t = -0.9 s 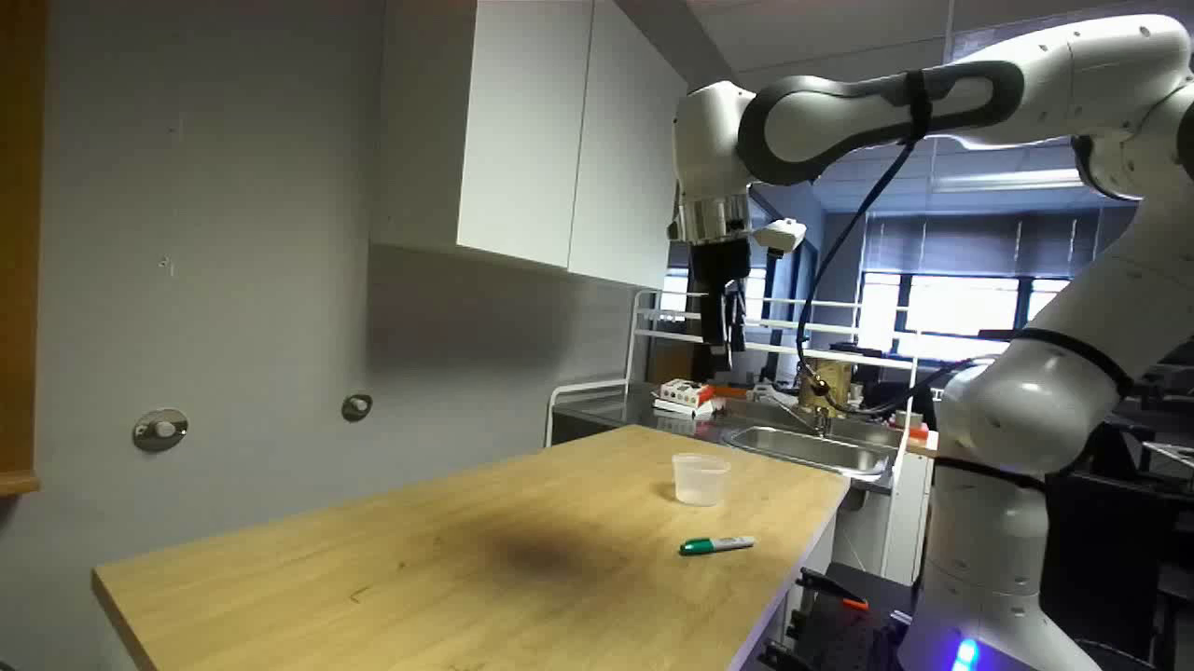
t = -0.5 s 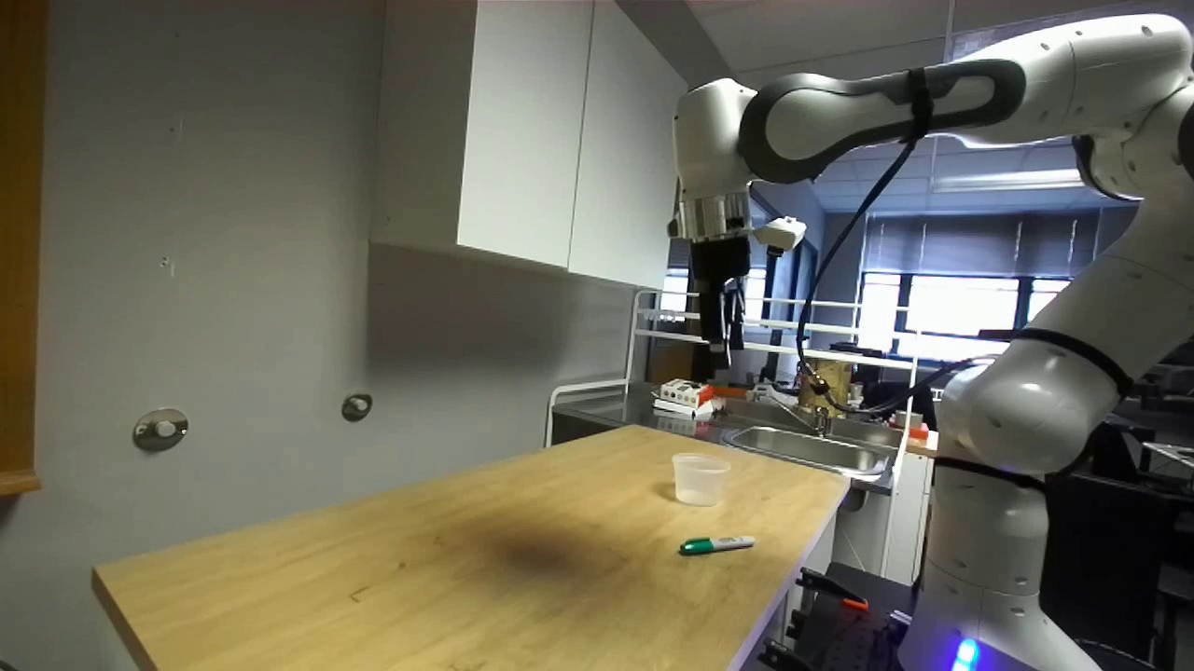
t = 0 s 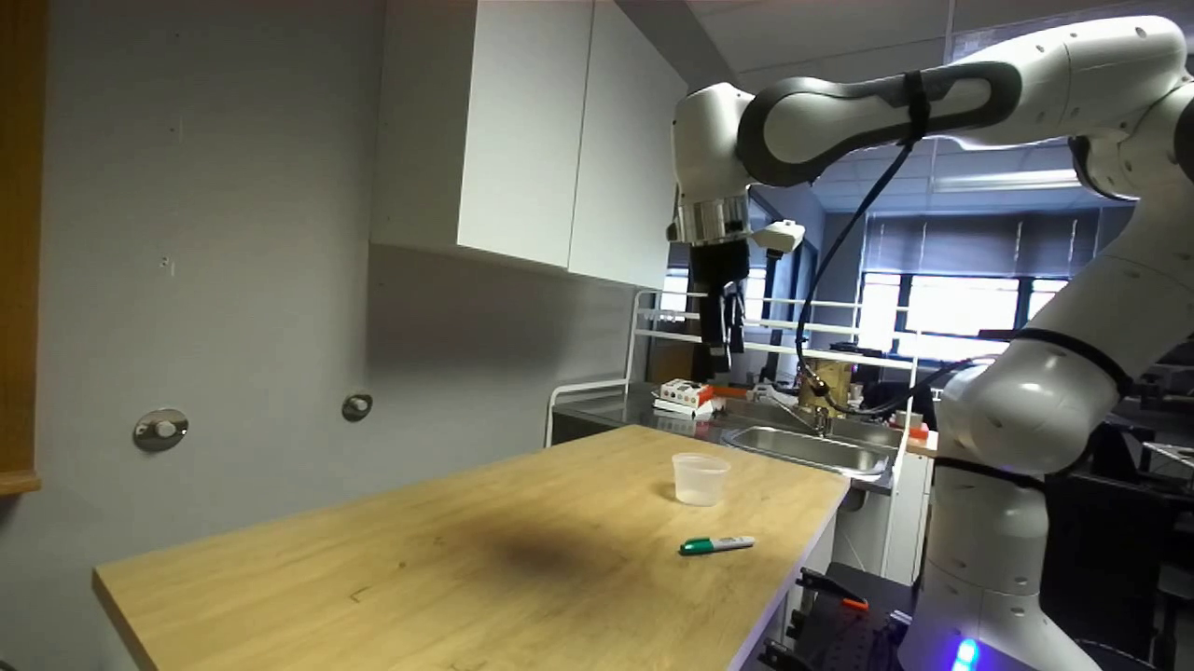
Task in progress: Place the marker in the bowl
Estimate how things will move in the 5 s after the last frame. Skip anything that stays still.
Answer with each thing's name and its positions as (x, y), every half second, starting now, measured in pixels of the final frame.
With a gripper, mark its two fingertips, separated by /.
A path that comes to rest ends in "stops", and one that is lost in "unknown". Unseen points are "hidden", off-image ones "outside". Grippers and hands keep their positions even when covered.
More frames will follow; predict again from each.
green-capped marker: (716, 544) (716, 544) (716, 544) (716, 544) (716, 544) (716, 544) (716, 544) (716, 544) (711, 538) (698, 506) (679, 447)
gripper: (735, 350)/(721, 369) (716, 372)/(706, 387) (716, 417)/(715, 429) (714, 456)/(720, 470) (699, 495)/(714, 511) (699, 521)/(720, 538) (701, 528)/(724, 544) (701, 535)/(714, 545) (700, 535)/(706, 540) (689, 511)/(693, 516) (671, 441)/(669, 445)

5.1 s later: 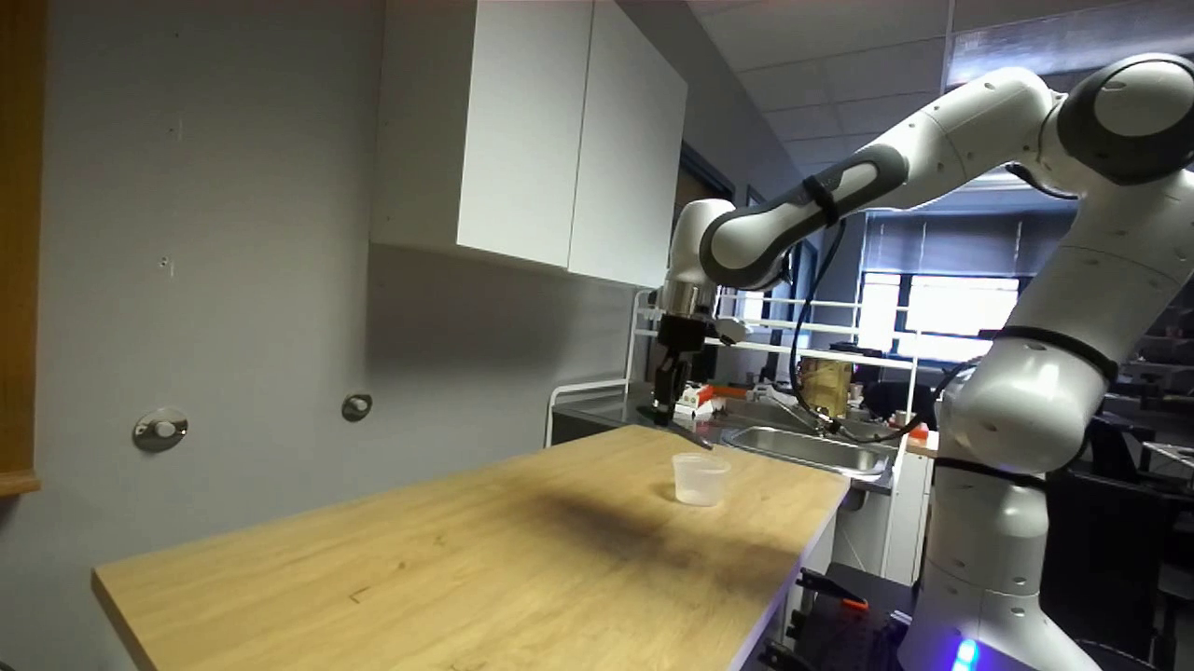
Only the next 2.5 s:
green-capped marker: (674, 427) (670, 388) (675, 391) (674, 409) (672, 429) (670, 450)
gripper: (665, 421)/(662, 424) (663, 380)/(656, 381) (671, 383)/(665, 384) (677, 398)/(671, 399) (664, 423)/(658, 424) (666, 442)/(659, 442)

